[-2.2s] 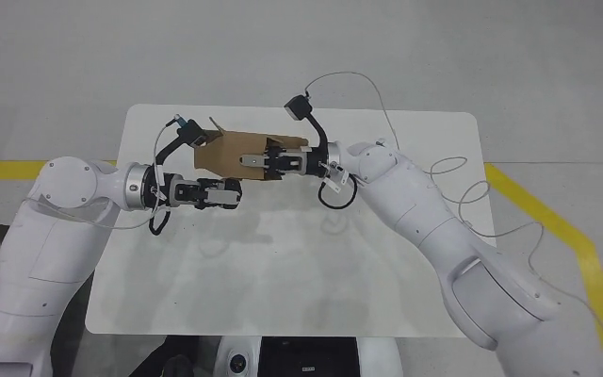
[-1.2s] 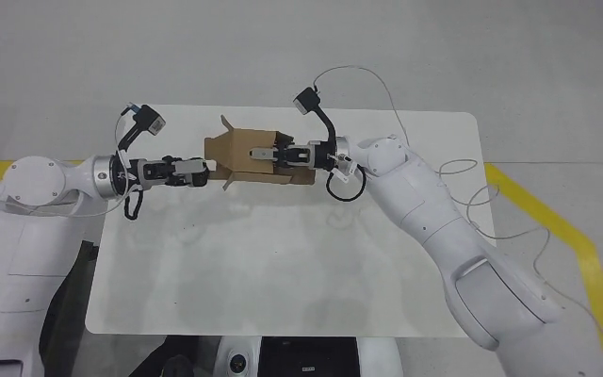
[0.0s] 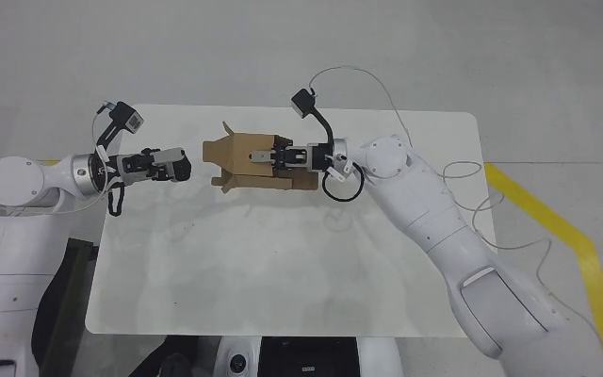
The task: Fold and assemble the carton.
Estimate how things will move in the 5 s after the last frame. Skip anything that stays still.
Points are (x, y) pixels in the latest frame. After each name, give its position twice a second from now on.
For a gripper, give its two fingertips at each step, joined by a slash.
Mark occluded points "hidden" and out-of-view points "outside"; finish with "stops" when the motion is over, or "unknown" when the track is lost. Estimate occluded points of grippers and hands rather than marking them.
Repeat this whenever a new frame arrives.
brown cardboard carton: (256, 162) (255, 162) (255, 162) (267, 170) (284, 175) (302, 176) (298, 178) (295, 179) (288, 183) (281, 189) (281, 184)
robot's left gripper: (190, 166)/(182, 153) (190, 166)/(182, 152) (190, 166)/(182, 152) (190, 166)/(182, 152) (190, 166)/(182, 152) (211, 189)/(216, 186) (228, 186)/(236, 183) (232, 188)/(246, 187) (239, 190)/(253, 192) (239, 185)/(252, 185) (239, 183)/(252, 182)
robot's right gripper: (250, 156)/(250, 157) (249, 155)/(250, 155) (249, 155)/(250, 155) (250, 160)/(251, 160) (281, 171)/(281, 171) (299, 169)/(299, 169) (293, 170)/(293, 170) (291, 174)/(291, 174) (284, 178)/(284, 178) (276, 192)/(276, 192) (270, 197)/(270, 197)

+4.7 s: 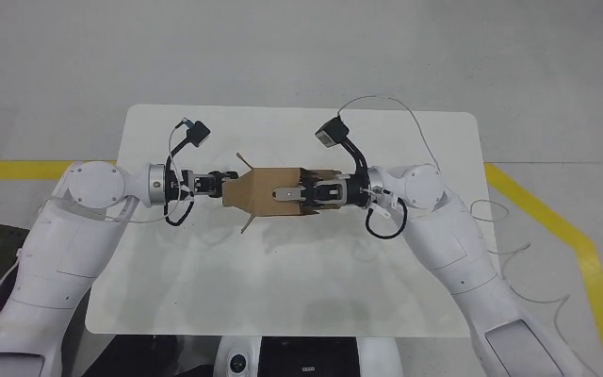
brown cardboard carton: (279, 191) (283, 180) (287, 168) (289, 161) (281, 174) (274, 179) (275, 188) (278, 198) (280, 205) (281, 198) (279, 198)
robot's left gripper: (239, 184)/(252, 184) (239, 182)/(252, 181) (237, 192)/(253, 193) (239, 189)/(253, 190) (237, 185)/(250, 185) (238, 187)/(253, 188) (238, 188)/(253, 190) (218, 165)/(229, 158) (229, 178)/(244, 175) (235, 188)/(250, 186) (240, 192)/(255, 192)
robot's right gripper: (273, 195)/(273, 195) (270, 194)/(270, 194) (289, 156)/(289, 156) (286, 159)/(286, 159) (275, 175)/(275, 175) (267, 181)/(267, 181) (269, 178)/(269, 178) (282, 196)/(282, 196) (275, 207)/(275, 207) (278, 196)/(278, 196) (274, 201)/(274, 201)

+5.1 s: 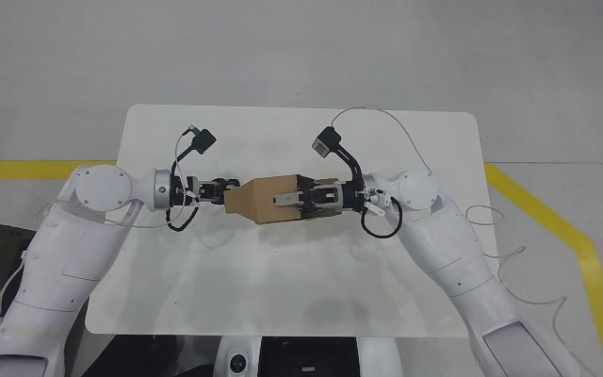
brown cardboard carton: (279, 199) (288, 185) (294, 179) (295, 182) (294, 182) (290, 183) (285, 186) (281, 187) stops
robot's left gripper: (240, 192)/(255, 192) (238, 190)/(253, 189) (226, 180)/(236, 175) (228, 185)/(247, 183) (222, 186)/(245, 179) (225, 188)/(248, 180) (232, 191)/(254, 185) (237, 198)/(256, 190) (236, 198)/(248, 188) (239, 198)/(247, 189) (246, 200)/(253, 192)
robot's right gripper: (273, 201)/(273, 201) (277, 193)/(277, 193) (293, 177)/(294, 177) (288, 182)/(288, 182) (287, 182)/(287, 182) (280, 185)/(280, 185) (273, 188)/(273, 188) (265, 189)/(265, 189) stops

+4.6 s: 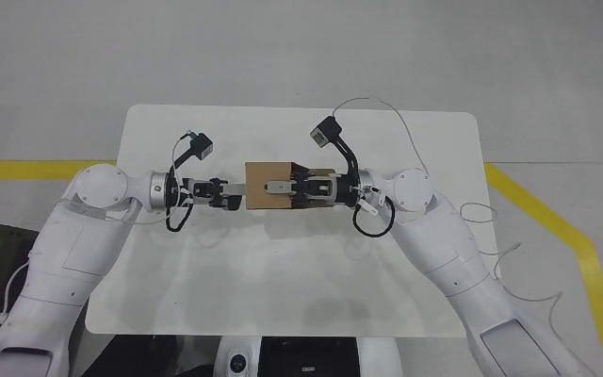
brown cardboard carton: (278, 186) (278, 186) (277, 186) (279, 184) (285, 185) (290, 189) (292, 194) (294, 199) stops
robot's left gripper: (240, 198)/(248, 189) (247, 201)/(254, 192) (250, 201)/(257, 192) (252, 202)/(260, 193) (239, 194)/(249, 187) (224, 178)/(237, 187) (222, 173)/(240, 208) (228, 164)/(242, 218) (244, 165)/(255, 224) (255, 172)/(262, 229) (266, 171)/(274, 226)
robot's right gripper: (265, 187)/(265, 187) (264, 188)/(263, 188) (264, 187)/(264, 187) (264, 187)/(264, 187) (273, 181)/(273, 181) (274, 194)/(274, 194) (275, 194)/(282, 201) (289, 183)/(300, 201) (302, 177)/(311, 191) (311, 174)/(319, 185) (312, 180)/(313, 180)

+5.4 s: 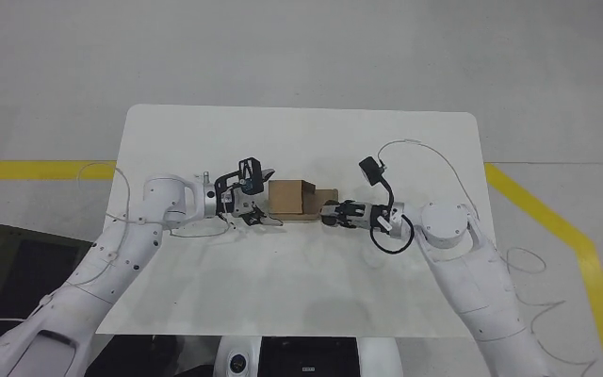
robot's right gripper: (319, 211)/(320, 211) (312, 211)/(312, 211) (300, 204)/(300, 204) (297, 200)/(297, 200) (320, 193)/(320, 193) (312, 187)/(313, 187) (303, 202)/(303, 202) (292, 206)/(293, 206) (286, 201)/(287, 201) (308, 191)/(308, 191) (316, 208)/(316, 208)

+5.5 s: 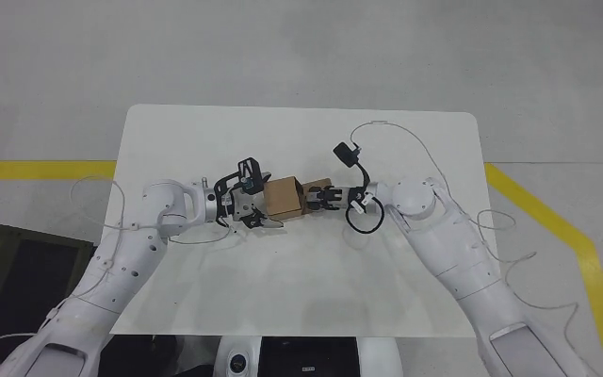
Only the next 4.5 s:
brown cardboard carton: (289, 198) (284, 198) (283, 201) (284, 204) (284, 204) (284, 205) (283, 205) (279, 206) stops
robot's right gripper: (305, 198)/(305, 198) (290, 200)/(290, 201) (287, 204)/(287, 204) (296, 194)/(297, 194) (326, 201)/(332, 204) (322, 202)/(329, 205) (307, 202)/(315, 205) (293, 202)/(304, 207) (291, 201)/(296, 206) (292, 203)/(296, 208)

